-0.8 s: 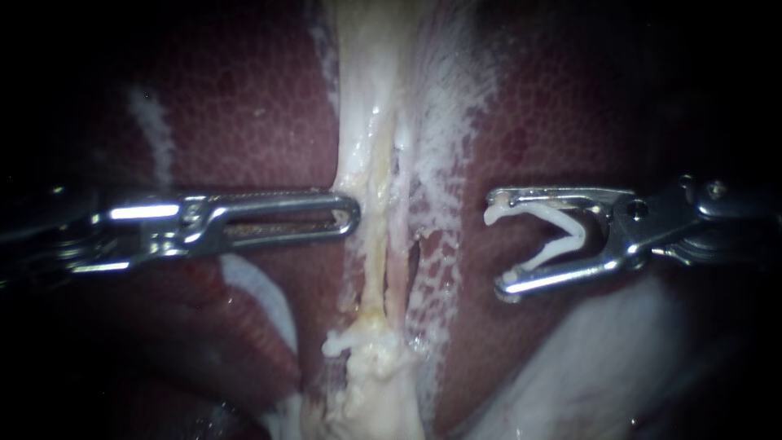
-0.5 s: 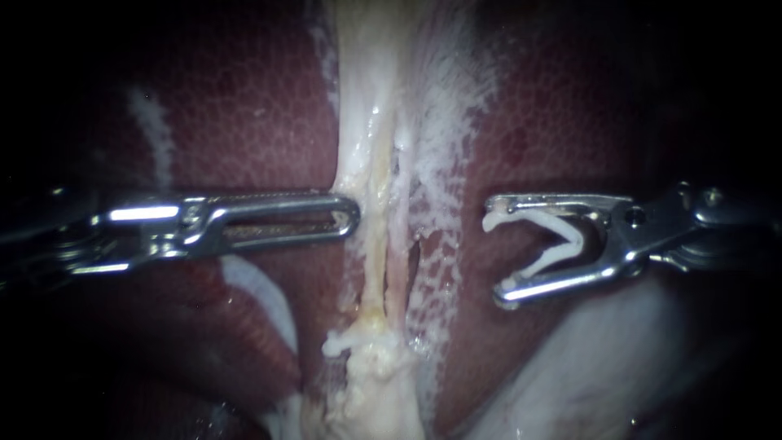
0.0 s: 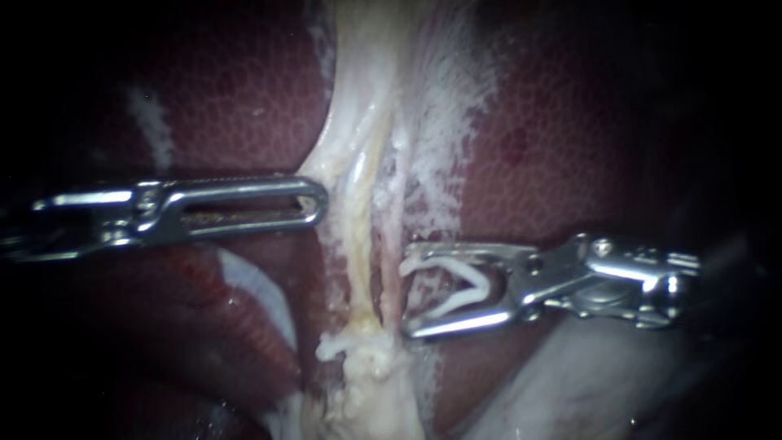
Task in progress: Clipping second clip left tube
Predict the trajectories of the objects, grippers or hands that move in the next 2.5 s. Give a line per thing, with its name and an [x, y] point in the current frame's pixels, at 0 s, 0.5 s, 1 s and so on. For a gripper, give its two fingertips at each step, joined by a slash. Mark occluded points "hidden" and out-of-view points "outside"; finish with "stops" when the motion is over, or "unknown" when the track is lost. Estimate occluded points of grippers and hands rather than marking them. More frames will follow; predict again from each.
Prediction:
white surgical clip: [446, 287] [397, 303] [364, 316] [334, 328] [315, 334] [313, 335]
yellowish tube with attached tissue: [357, 219] [340, 220] [334, 220] stops
white surgical clip: [351, 341] [340, 342] [335, 345] [330, 348] [323, 352] [318, 356]
left gripper: [328, 202]/[321, 196] [303, 197]/[297, 191] [299, 190]/[293, 184] stops
right gripper: [404, 252]/[404, 331] [358, 274]/[354, 351] [326, 289]/[319, 361] [296, 304]/[293, 373] [278, 319]/[279, 370] [274, 330]/[272, 350]

